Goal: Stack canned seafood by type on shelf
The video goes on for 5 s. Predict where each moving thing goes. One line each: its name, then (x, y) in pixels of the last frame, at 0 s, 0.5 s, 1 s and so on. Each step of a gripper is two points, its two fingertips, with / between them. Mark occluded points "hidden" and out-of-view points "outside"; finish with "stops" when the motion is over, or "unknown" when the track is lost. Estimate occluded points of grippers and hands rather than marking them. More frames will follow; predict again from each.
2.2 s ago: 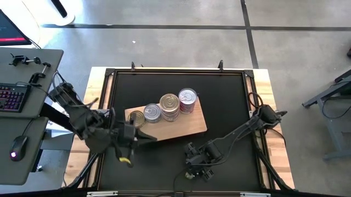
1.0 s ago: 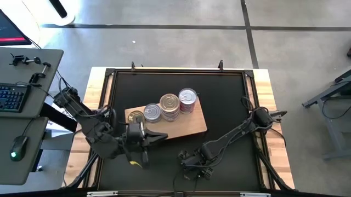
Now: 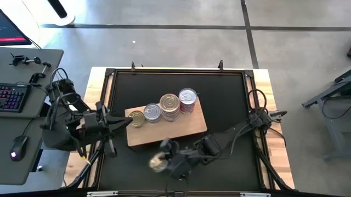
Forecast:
small gold can: (159, 162) (144, 141) (133, 119) (133, 118) (134, 119) (135, 120) (135, 119) (134, 118) (134, 118) (133, 116) (133, 115)
left gripper: (133, 118)/(133, 120) (129, 114)/(129, 116) (126, 111)/(126, 113) (126, 111)/(126, 113) (126, 111)/(126, 113) (126, 111)/(126, 113) (126, 111)/(126, 113) (127, 112)/(127, 113) (131, 126)/(131, 127) (130, 136)/(130, 138) (129, 139)/(129, 141)
right gripper: (157, 154)/(163, 170) (143, 133)/(147, 149) (133, 112)/(135, 127) (133, 111)/(135, 126) (134, 112)/(136, 127) (135, 112)/(137, 127) (135, 112)/(137, 127) (134, 111)/(136, 126) (134, 111)/(137, 126) (134, 107)/(137, 128) (135, 106)/(137, 129)

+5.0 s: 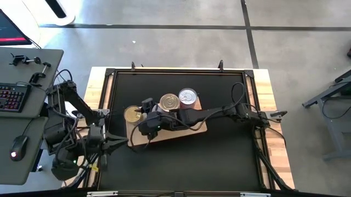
small gold can: (133, 115) (133, 115) (133, 115) (133, 115) (133, 115) (133, 115) (135, 107) (137, 101) (138, 96) (138, 91) (141, 86)
small gold can: (135, 118) (135, 118) (135, 118) (135, 118) (135, 118) (135, 118) (137, 110) (139, 104) (139, 99) (140, 95) (143, 90)
wooden shelf: (165, 121) (165, 121) (165, 121) (165, 121) (165, 121) (165, 121) (166, 117) (167, 113) (167, 109) (167, 103) (169, 99)
short silver can stack: (152, 113) (152, 113) (152, 113) (152, 113) (152, 113) (152, 113) (155, 108) (156, 103) (156, 98) (157, 93) (159, 89)
bronze-lidded can stack: (170, 107) (170, 107) (170, 107) (170, 107) (170, 107) (170, 107) (172, 103) (173, 100) (173, 95) (173, 90) (175, 86)
red can stack: (187, 101) (187, 101) (187, 101) (187, 101) (187, 101) (187, 101) (190, 99) (191, 97) (191, 92) (191, 87) (193, 84)
left gripper: (129, 139)/(129, 141) (132, 168)/(132, 170) (140, 186)/(140, 187) (140, 175)/(140, 176) (140, 164)/(140, 166) (138, 153)/(137, 154) (132, 140)/(131, 142) (133, 133)/(133, 135) (134, 128)/(134, 130) (136, 124)/(135, 125) (137, 117)/(137, 118)
right gripper: (135, 106)/(137, 129) (154, 114)/(156, 137) (179, 146)/(186, 162) (193, 148)/(197, 157) (207, 150)/(208, 153) (208, 149)/(209, 151) (209, 146)/(209, 148) (205, 134)/(206, 136) (204, 126)/(205, 127) (204, 119)/(205, 121) (203, 116)/(203, 117)

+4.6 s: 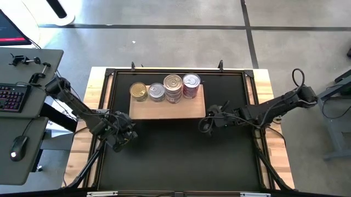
small gold can: (138, 90) (142, 85) (144, 81) stops
small gold can: (140, 94) (143, 89) (146, 84) stops
wooden shelf: (167, 102) (170, 99) (172, 94) stops
short silver can stack: (157, 92) (160, 88) (162, 84) stops
bronze-lidded can stack: (173, 89) (176, 85) (178, 80) stops
red can stack: (191, 86) (194, 83) (196, 78) stops
left gripper: (136, 123)/(135, 124) (138, 115)/(137, 117) (140, 110)/(140, 112) (144, 113)/(144, 115) (143, 114)/(143, 115) (140, 114)/(140, 115) stops
right gripper: (204, 118)/(205, 119) (203, 115)/(203, 117) (201, 111)/(202, 113) (199, 114)/(200, 116) (205, 114)/(205, 115) (212, 113)/(212, 114) (219, 111)/(219, 112) (214, 113)/(214, 114) (216, 114)/(216, 115) (217, 115)/(217, 117) (220, 112)/(220, 113)

